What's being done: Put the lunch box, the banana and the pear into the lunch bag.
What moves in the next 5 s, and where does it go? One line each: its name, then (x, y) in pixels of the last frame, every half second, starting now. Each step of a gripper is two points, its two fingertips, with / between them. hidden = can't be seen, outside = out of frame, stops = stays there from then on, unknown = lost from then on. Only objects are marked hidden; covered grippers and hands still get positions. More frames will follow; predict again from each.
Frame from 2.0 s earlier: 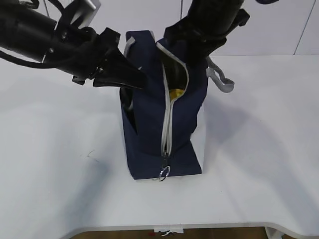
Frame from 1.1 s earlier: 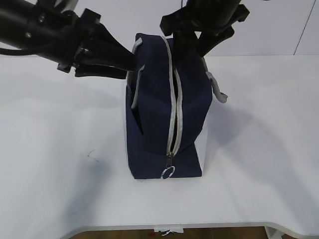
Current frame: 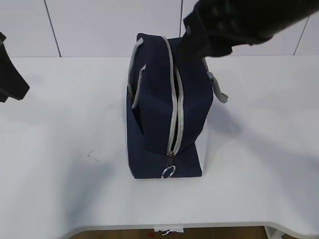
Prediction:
navy and white lunch bag: (167, 106) (167, 106) (170, 104) (172, 103) stops
robot's left gripper: (7, 96)/(23, 93) outside/(7, 87) outside/(7, 87) outside/(7, 87) outside/(7, 87) outside/(7, 87) outside/(7, 87) outside/(9, 86) stops
robot's right gripper: (181, 54)/(203, 47) (175, 100)/(195, 89) (173, 105)/(193, 96) (187, 155)/(204, 144) (175, 181)/(191, 166) (171, 196)/(186, 182) (174, 180)/(190, 170) (167, 179)/(183, 169) (166, 181)/(181, 171) (166, 177)/(177, 170) (167, 170)/(175, 165)

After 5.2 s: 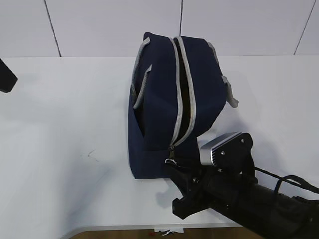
robot's right gripper: (167, 169)/(174, 165) (168, 171)/(175, 167) (168, 171)/(174, 167) (170, 174)/(173, 172) (171, 173)/(173, 172) (170, 172)/(173, 170) (172, 170)/(174, 169) (170, 172)/(170, 172) (177, 166)/(177, 166) (184, 155)/(184, 155) (184, 136)/(184, 136)

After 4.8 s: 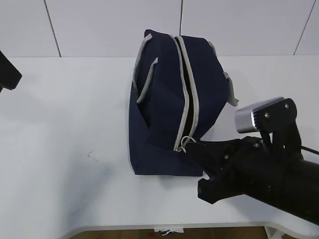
navy and white lunch bag: (175, 101) (171, 98) (166, 94) (161, 90) (159, 88) (159, 87) (158, 89) (156, 92) (154, 98) (151, 106) (142, 113)
robot's left gripper: (2, 85)/(14, 82) (2, 85)/(14, 83) (3, 97)/(14, 98) (22, 130)/(31, 133) (74, 100)/(88, 106) (111, 91)/(124, 96) (125, 93)/(126, 93) (122, 106)/(122, 106) (113, 111)/(113, 111) (105, 120)/(105, 120) (89, 125)/(89, 125)
robot's right gripper: (189, 150)/(189, 150) (177, 116)/(177, 116) (168, 70)/(168, 70) (152, 45)/(152, 45) (149, 41)/(149, 41) (149, 41)/(149, 41) (149, 40)/(149, 40) (149, 27)/(149, 27) (173, 19)/(173, 19) (188, 14)/(188, 14) (178, 21)/(178, 21)

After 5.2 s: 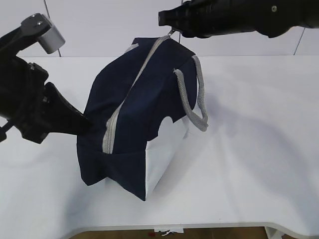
navy and white lunch bag: (139, 116) (143, 123) (144, 127) (145, 130) (142, 133) (132, 129) (121, 126) (110, 125) (105, 125) (106, 127) (110, 134)
robot's left gripper: (87, 126)/(87, 126) (92, 82)/(106, 89) (110, 53)/(127, 54) (123, 66)/(139, 64) (131, 82)/(134, 82) (118, 81)/(119, 81) (99, 65)/(99, 66) (91, 60)/(91, 61) (90, 61)/(90, 61) (92, 66)/(92, 67) (102, 74)/(103, 74)
robot's right gripper: (178, 27)/(178, 27) (179, 38)/(179, 38) (178, 42)/(178, 42) (178, 44)/(178, 44) (178, 45)/(178, 45) (177, 41)/(177, 41) (180, 52)/(180, 52) (177, 76)/(177, 76) (177, 79)/(177, 79) (175, 68)/(179, 69) (170, 62)/(189, 65)

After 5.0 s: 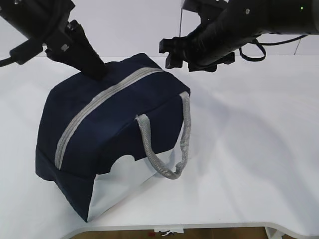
robot's left gripper: (101, 73)/(102, 74) (108, 78)/(110, 79) (93, 77)/(104, 82) (76, 79)/(93, 85) (39, 57)/(61, 66) outside outside outside stops
robot's right gripper: (169, 65)/(189, 67) (180, 40)/(201, 38) (198, 39)/(219, 32) (205, 39)/(227, 31) (208, 24)/(232, 18) outside outside outside stops

